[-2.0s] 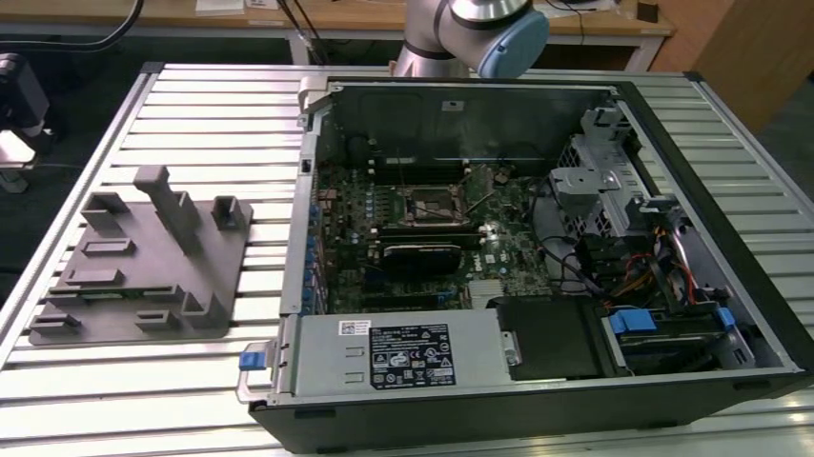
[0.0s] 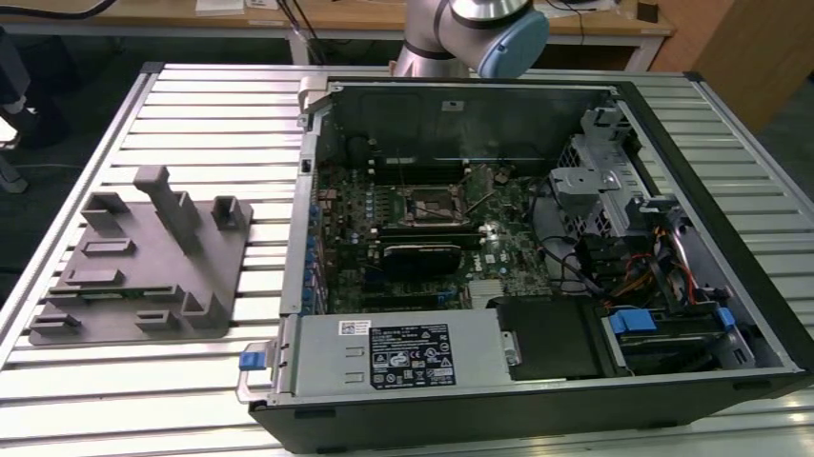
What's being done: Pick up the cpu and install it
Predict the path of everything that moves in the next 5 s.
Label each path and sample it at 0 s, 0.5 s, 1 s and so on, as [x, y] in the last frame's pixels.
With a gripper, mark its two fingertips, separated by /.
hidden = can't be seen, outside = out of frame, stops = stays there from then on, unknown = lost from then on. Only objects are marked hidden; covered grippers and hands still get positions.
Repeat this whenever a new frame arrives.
square silver CPU: [0, 131] [0, 127] [0, 125] [0, 124] [0, 123] [0, 122] [0, 121] [1, 121] [7, 121] [17, 121] [26, 121]
gripper: [29, 127]/outside [26, 123]/outside [23, 120]/outside [22, 118]/outside [21, 117]/outside [21, 117]/outside [27, 119]/outside [37, 120]/outside [46, 120]/outside [55, 120]/[4, 122] [64, 121]/[13, 122]

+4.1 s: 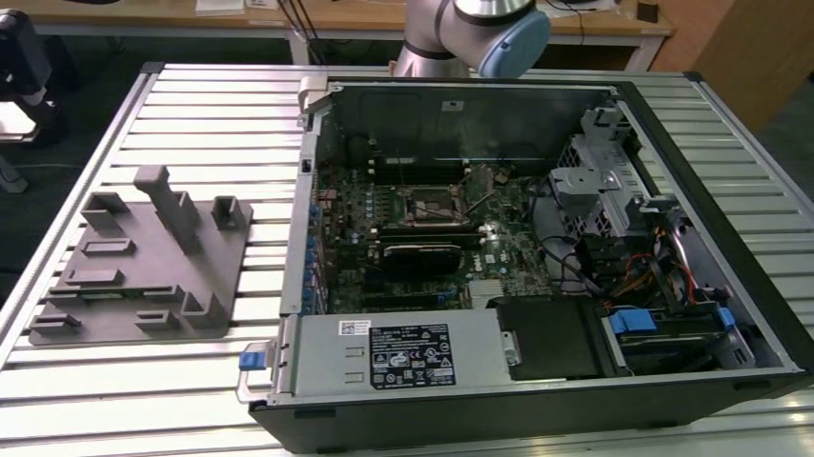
square silver CPU: [9, 121] [18, 121] [27, 121] [35, 121] [42, 121] [50, 121] [57, 121] [62, 121] [67, 121] [72, 121] [77, 121]
gripper: [48, 120]/outside [57, 120]/[6, 122] [65, 121]/[14, 122] [72, 121]/[22, 122] [80, 121]/[30, 122] [87, 121]/[37, 122] [94, 121]/[43, 122] [98, 121]/[48, 122] [103, 121]/[53, 122] [108, 121]/[58, 122] [113, 121]/[62, 122]

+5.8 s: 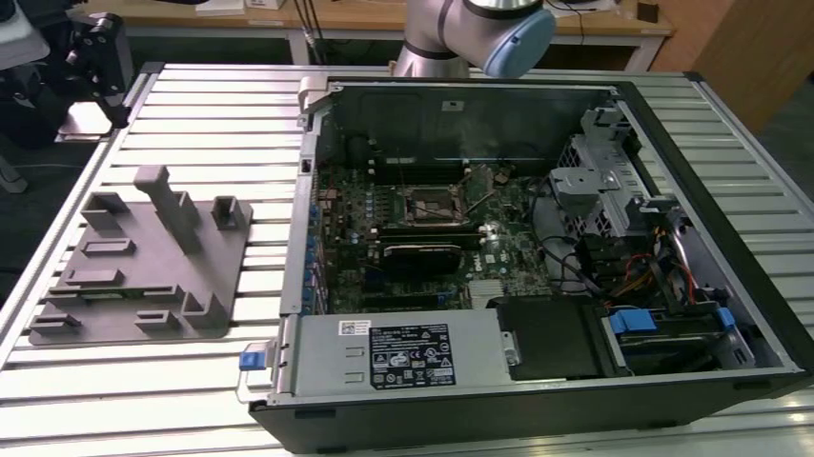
square silver CPU: [85, 121] [90, 121] [95, 121] [99, 121] [104, 121] [110, 121] [115, 121] [120, 121] [125, 121] [130, 121] [135, 121]
gripper: [120, 121]/[70, 121] [124, 121]/[74, 121] [129, 121]/[79, 121] [133, 120]/[84, 121] [138, 120]/[89, 121] [143, 120]/[93, 121] [148, 120]/[98, 121] [152, 120]/[103, 121] [157, 120]/[108, 120] [162, 120]/[113, 120] [166, 120]/[117, 120]

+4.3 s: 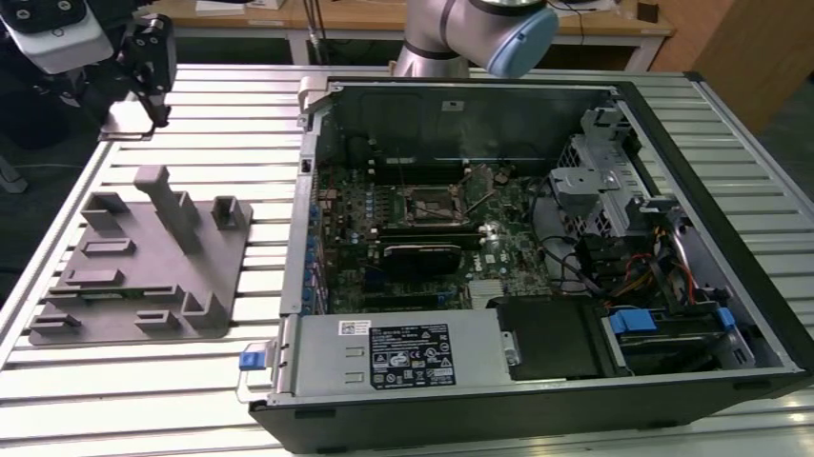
square silver CPU: [128, 121] [133, 121] [138, 121] [141, 121] [144, 121] [147, 121] [150, 121] [153, 121] [156, 121] stops
gripper: [160, 120]/[111, 120] [165, 120]/[116, 120] [168, 120]/[119, 120] [171, 120]/[122, 120] [174, 120]/[125, 120] [178, 120]/[129, 120] [181, 120]/[131, 120] [183, 120]/[134, 120] [186, 120]/[137, 120] [189, 120]/[140, 120] [193, 120]/[144, 120]

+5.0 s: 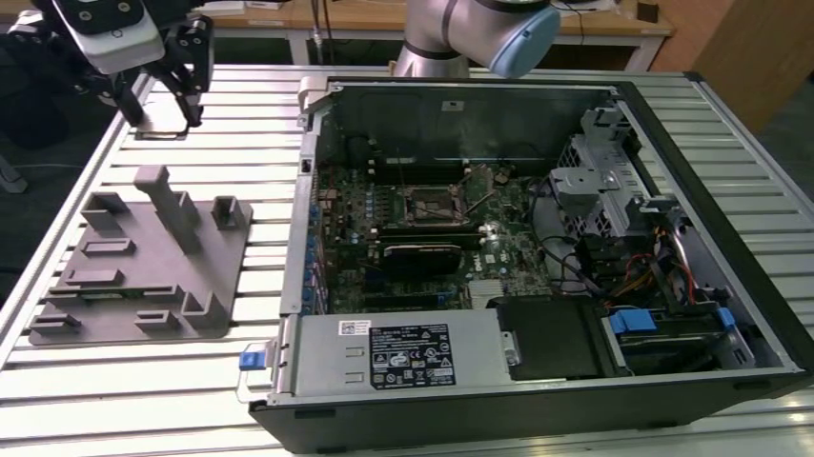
square silver CPU: [163, 121] [167, 121] [171, 121] [177, 121] [183, 121] [202, 120] [221, 119] [235, 119] [248, 119] [262, 119] [275, 120]
gripper: [193, 120]/[144, 120] [197, 120]/[148, 120] [200, 120]/[152, 120] [206, 120]/[157, 120] [215, 120]/[166, 120] [239, 119]/[191, 119] [251, 119]/[204, 119] [264, 119]/[216, 119] [276, 119]/[229, 119] [290, 120]/[243, 119] [301, 121]/[255, 120]

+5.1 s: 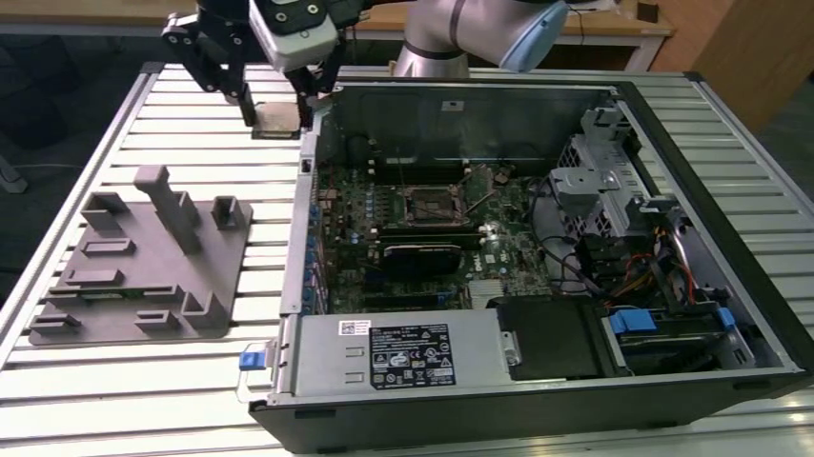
square silver CPU: [277, 121] [291, 121] [307, 121] [322, 121] [337, 121] [350, 121] [363, 123] [375, 125] [381, 128] [385, 130] [389, 133]
gripper: [304, 121]/[257, 120] [318, 121]/[271, 121] [333, 122]/[287, 122] [348, 122]/[302, 122] [362, 123]/[316, 122] [374, 123]/[328, 123] [386, 124]/[341, 124] [399, 127]/[355, 126] [405, 132]/[362, 131] [408, 135]/[366, 135] [411, 137]/[370, 137]

